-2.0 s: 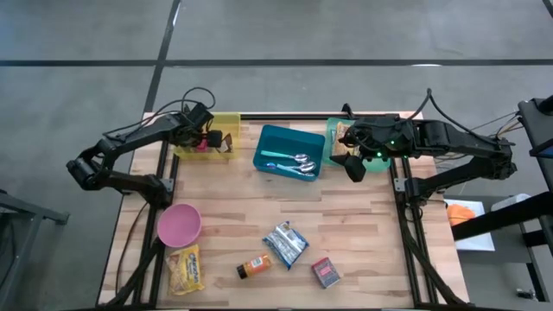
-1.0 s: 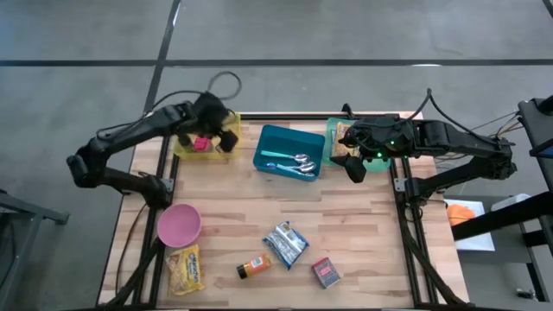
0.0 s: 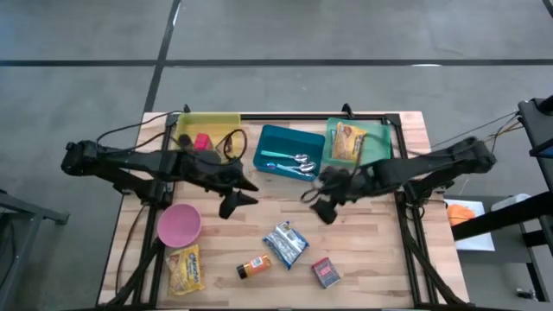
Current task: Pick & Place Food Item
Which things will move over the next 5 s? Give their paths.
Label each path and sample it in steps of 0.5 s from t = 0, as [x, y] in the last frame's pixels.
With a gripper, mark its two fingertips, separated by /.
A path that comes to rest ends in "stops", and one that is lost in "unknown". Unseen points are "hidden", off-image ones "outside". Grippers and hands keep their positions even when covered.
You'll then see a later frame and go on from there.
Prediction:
blue and silver snack bag: [286, 244] [286, 244] [286, 244] [286, 244] [286, 244] [286, 244] [286, 243] [288, 238] [296, 218] [310, 195] [329, 173]
robot's left gripper: [259, 190]/[258, 202] [250, 206]/[248, 218] [246, 208]/[243, 219] stops
robot's right gripper: [311, 208]/[320, 194] [285, 230]/[295, 214] [285, 232]/[294, 218] [284, 233]/[292, 220] [286, 232]/[292, 223] [288, 229]/[290, 227] [287, 232]/[287, 232] [289, 228]/[289, 228] [298, 215]/[298, 215] [309, 198]/[309, 198] [329, 171]/[329, 171]

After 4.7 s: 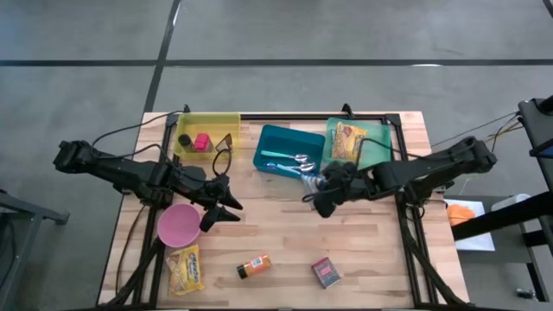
blue and silver snack bag: [317, 186] [337, 164] [352, 149] [366, 140] [376, 134] [374, 140] [371, 145] [371, 147] stops
robot's right gripper: [317, 188]/[318, 188] [335, 161]/[335, 161] [354, 142]/[354, 142] [368, 130]/[368, 130] [379, 123]/[379, 123] [380, 134]/[380, 134] [370, 137]/[370, 137] [373, 140]/[373, 140] [373, 145]/[374, 144] [369, 145]/[379, 143] [364, 147]/[373, 144]

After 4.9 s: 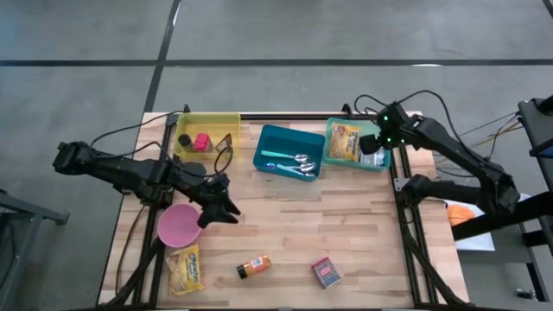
robot's left gripper: [240, 215]/[238, 223] [217, 228]/[215, 238] [202, 246]/[196, 258] [199, 254]/[189, 265] [198, 261]/[187, 270] [212, 265]/[202, 275] [205, 267]/[194, 275] [203, 267]/[191, 274] [194, 267]/[187, 271] [195, 267]/[189, 270] [193, 268]/[193, 268]
robot's right gripper: [366, 144]/[376, 142] [355, 160]/[364, 154] [346, 169]/[354, 164] [343, 178]/[351, 172] [338, 184]/[347, 177] [344, 184]/[350, 178] [350, 180]/[356, 174] stops

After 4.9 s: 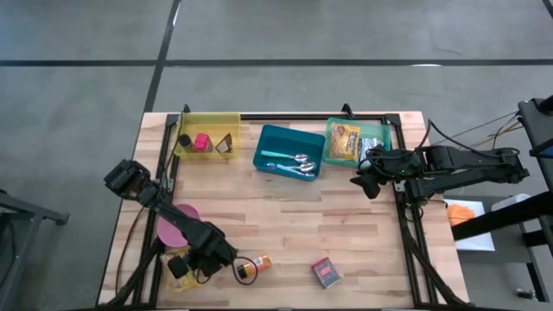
yellow snack bag: [182, 269] [197, 268] [215, 256] [232, 243] [245, 225] [260, 206] [272, 194] [274, 194] [276, 194] [278, 195] [279, 198]
robot's left gripper: [193, 268]/[193, 268] [208, 269]/[208, 269] [223, 257]/[223, 258] [231, 239]/[231, 239] [240, 224]/[240, 224] [257, 199]/[257, 199] [267, 193]/[267, 193] [271, 192]/[271, 192] stops
robot's right gripper: [351, 181]/[356, 174] [351, 181]/[356, 174] [351, 182]/[356, 175] [347, 180]/[352, 173] [326, 182]/[330, 173] [305, 196]/[311, 181] [287, 200]/[291, 185] [284, 197]/[289, 183] [281, 194]/[285, 179] [282, 193]/[284, 184] [283, 189]/[283, 189]

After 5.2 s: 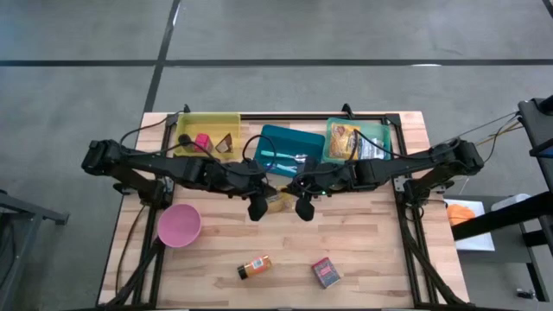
yellow snack bag: [279, 200] [283, 201] [307, 161] [352, 139] [367, 134] [357, 140] [347, 143] stops
robot's left gripper: [276, 191]/[277, 192] [278, 185]/[281, 194] [264, 187]/[267, 196] [261, 188]/[265, 198] [260, 188]/[264, 198] [260, 188]/[264, 198] [260, 188]/[264, 198] [260, 188]/[264, 198] [258, 203]/[260, 212] [244, 234]/[245, 245] [236, 243]/[238, 254]
robot's right gripper: [283, 190]/[283, 190] [288, 192]/[288, 192] [318, 157]/[318, 157] [366, 126]/[366, 126] [385, 124]/[385, 124] [384, 135]/[384, 135] [364, 151]/[364, 151] [358, 155]/[362, 153] [360, 155]/[371, 150] [354, 163]/[362, 153] [328, 206]/[329, 192]

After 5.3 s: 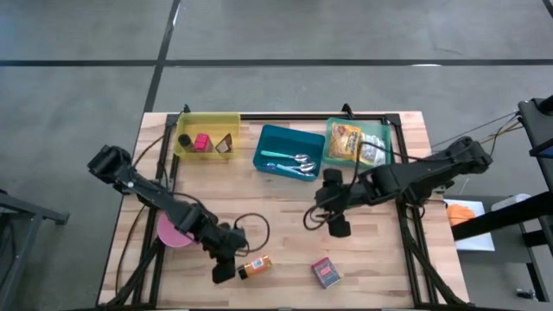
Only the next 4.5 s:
orange spice bottle with black cap: [254, 266] [254, 266] [255, 265] [255, 265] [256, 266] [261, 264] [262, 263] [262, 262] [263, 258] [277, 238]
robot's left gripper: [233, 260]/[234, 271] [234, 270]/[236, 282] [238, 272]/[241, 284] [233, 276]/[236, 288] [238, 267]/[244, 283] [243, 261]/[247, 278] [250, 253]/[255, 271] [254, 253]/[255, 270] [255, 256]/[257, 269] [267, 245]/[273, 252]
robot's right gripper: [317, 216]/[315, 200] [309, 235]/[304, 218] [298, 250]/[293, 234] [297, 252]/[292, 236] [298, 254]/[293, 238] [299, 255]/[293, 239] [296, 258]/[293, 242] [296, 260]/[293, 244] [297, 262]/[294, 246] [303, 246]/[297, 230]

